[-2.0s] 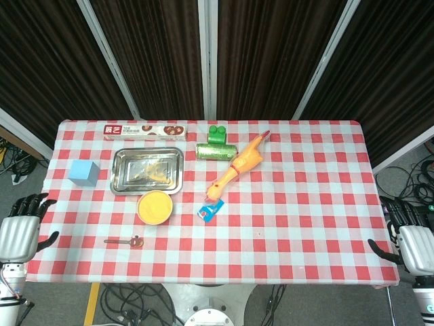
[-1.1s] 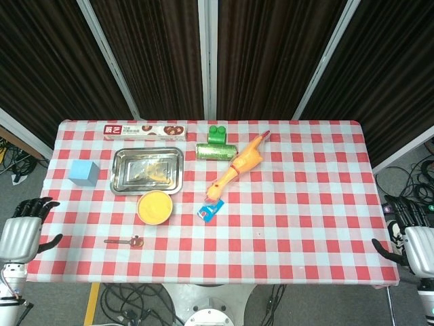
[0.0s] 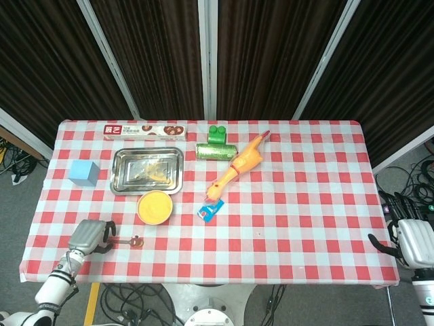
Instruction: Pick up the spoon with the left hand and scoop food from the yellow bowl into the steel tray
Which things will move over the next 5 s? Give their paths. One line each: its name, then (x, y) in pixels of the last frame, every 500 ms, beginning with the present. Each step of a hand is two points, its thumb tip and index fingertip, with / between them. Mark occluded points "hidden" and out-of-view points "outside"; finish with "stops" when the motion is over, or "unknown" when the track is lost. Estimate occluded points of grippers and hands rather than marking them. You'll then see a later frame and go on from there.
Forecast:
metal spoon: (125, 242) (125, 242) (124, 241) (120, 238) (116, 218) (127, 202) (136, 195) (140, 198) stops
left robot hand: (111, 244)/(114, 234) (114, 244)/(116, 236) (113, 243)/(115, 235) (109, 239)/(112, 232) (104, 217)/(106, 210) (116, 199)/(119, 193) (129, 193)/(133, 186) (136, 196)/(141, 185) (137, 196)/(146, 176) (138, 197)/(144, 185) (138, 197)/(143, 187)
right robot hand: (369, 235)/(379, 192) (370, 235)/(380, 192) (371, 235)/(381, 192) (371, 236)/(382, 192) (374, 234)/(384, 190) (375, 231)/(386, 187) (376, 230)/(386, 186) (378, 231)/(389, 187) (379, 231)/(390, 187) stops

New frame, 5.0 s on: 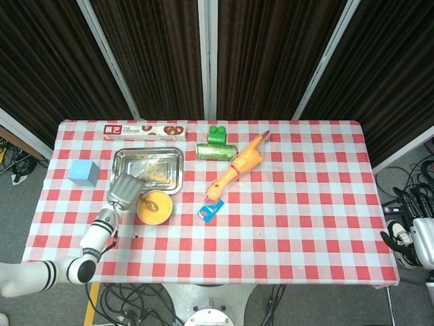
left robot hand: (138, 197)/(143, 187) (138, 197)/(143, 187) (137, 196)/(142, 187) (138, 190)/(144, 183) (144, 191)/(151, 182) (148, 196)/(156, 186) (147, 198)/(155, 188) (143, 196)/(150, 185) (144, 192)/(151, 181) (149, 200)/(157, 191) (142, 199)/(150, 188)

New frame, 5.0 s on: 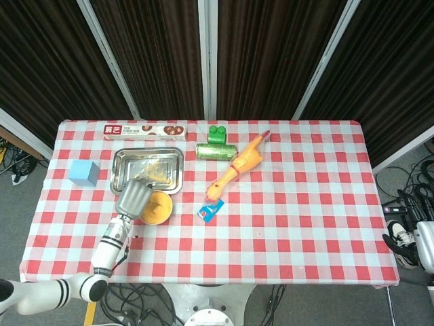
metal spoon: (146, 202) (144, 197) (145, 196) hidden hidden hidden hidden hidden (142, 190) (139, 174) (140, 170)
left robot hand: (142, 199)/(150, 188) (138, 194)/(144, 182) (144, 196)/(151, 186) (148, 200)/(156, 190) (145, 192)/(152, 182) (148, 196)/(156, 186) (147, 196)/(155, 185) (146, 193)/(153, 182) (142, 187)/(152, 175) (130, 172)/(135, 164) (125, 172)/(129, 153)

